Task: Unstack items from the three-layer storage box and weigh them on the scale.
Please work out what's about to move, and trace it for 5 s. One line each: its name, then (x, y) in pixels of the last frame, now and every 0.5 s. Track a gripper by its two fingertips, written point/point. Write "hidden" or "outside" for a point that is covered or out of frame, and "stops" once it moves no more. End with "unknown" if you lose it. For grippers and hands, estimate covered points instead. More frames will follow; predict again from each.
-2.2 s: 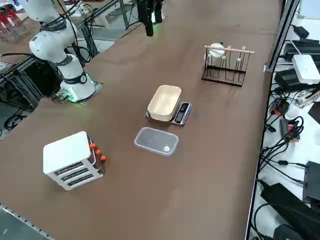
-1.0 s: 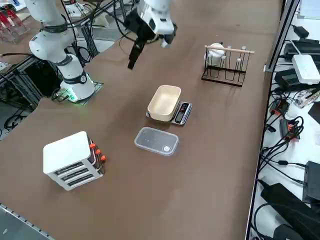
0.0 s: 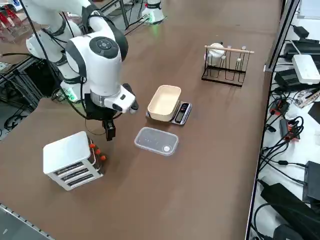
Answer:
top translucent drawer with orange handle: (75, 152) (75, 152) (75, 152) (75, 152) (75, 152) (75, 152) (75, 152) (75, 152) (75, 152) (80, 150) (90, 146)
gripper: (109, 139)/(105, 126) (108, 145)/(105, 136) (100, 151)/(98, 142) (97, 150)/(95, 141) (94, 152)/(92, 142) (94, 151)/(93, 144) (94, 148)/(93, 146) (94, 148)/(93, 146) (94, 148)/(94, 146) (95, 147)/(94, 145) (107, 142)/(106, 139)

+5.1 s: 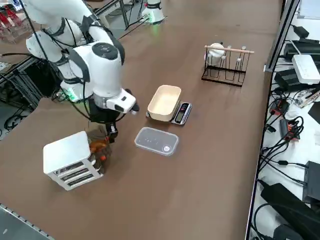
top translucent drawer with orange handle: (93, 145) (96, 144) (99, 143) (102, 142) stops
orange-brown ginger root: (96, 146) (99, 145) (102, 144) (105, 143) (105, 143) (105, 143) (104, 144) (104, 144) (104, 144) (103, 141) (100, 134)
gripper: (111, 140)/(110, 138) (122, 137)/(121, 136) (122, 140)/(119, 130) (118, 133)/(113, 118) (103, 141)/(101, 131) (106, 146)/(104, 136) (108, 145)/(106, 135) (110, 147)/(108, 137) (110, 149)/(108, 139) (108, 147)/(107, 141) (106, 135)/(105, 129)

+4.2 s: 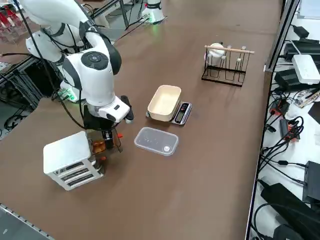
top translucent drawer with orange handle: (102, 142) (102, 142) (102, 142) (102, 142) (102, 142) (102, 142) (102, 142) (102, 142) (102, 142) (99, 143) (95, 145)
orange-brown ginger root: (104, 145) (101, 138) (111, 125) (132, 106) (149, 94) (154, 100) (159, 106) (162, 109) stops
gripper: (109, 148)/(108, 141) (106, 143)/(105, 137) (111, 122)/(111, 116) (134, 103)/(135, 96) (157, 96)/(159, 91) (164, 102)/(166, 97) (162, 105)/(168, 92) (148, 106)/(149, 100) (131, 119)/(131, 119) (120, 131)/(120, 131) (112, 136)/(112, 136)

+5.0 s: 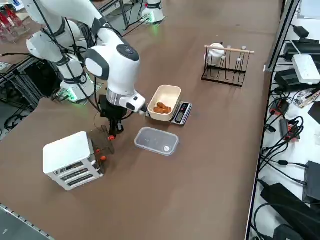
top translucent drawer with orange handle: (95, 145) (88, 147) (81, 150) (77, 151) stops
gripper: (112, 136)/(112, 136) (105, 139)/(105, 139) (98, 140)/(98, 140) (95, 142)/(95, 141) (94, 141)/(94, 141) (94, 141)/(94, 139) (111, 132)/(111, 128) (114, 143)/(112, 133) (106, 153)/(105, 143) (100, 157)/(100, 147) (99, 157)/(99, 149)

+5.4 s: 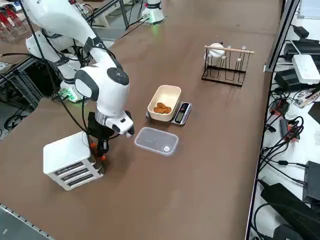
middle translucent drawer with orange handle: (82, 158) (84, 157) (87, 155) (100, 150) (106, 148) stops
pale garlic bulb: hidden hidden (97, 153) (109, 148) (114, 145) (114, 145) (114, 145) (114, 146) (114, 146) (113, 146) (115, 141)
gripper: (99, 155)/(99, 152) (99, 154)/(99, 152) (105, 152)/(105, 150) (123, 142)/(123, 140) (125, 143)/(124, 139) (127, 138)/(125, 123) (109, 143)/(109, 130) (110, 149)/(110, 137) (113, 154)/(113, 142) (113, 153)/(113, 144) (109, 147)/(109, 139)

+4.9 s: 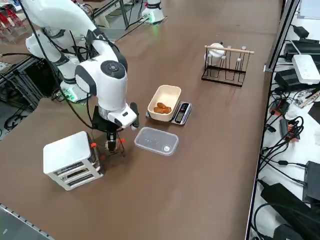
middle translucent drawer with orange handle: (106, 148) (106, 148) (106, 148) (106, 148) (106, 148) (106, 148) (106, 148) (106, 148) (103, 149) (94, 153) (84, 157)
pale garlic bulb: (111, 145) (125, 129) (139, 113) (151, 102) (156, 107) (159, 110) stops
gripper: (111, 149)/(111, 141) (104, 140)/(104, 131) (129, 117)/(129, 109) (151, 105)/(153, 97) (155, 108)/(159, 96) (151, 109)/(155, 95) (135, 114)/(135, 112) (128, 128)/(128, 127) (117, 138)/(117, 138) (105, 145)/(105, 145) (97, 148)/(97, 148)

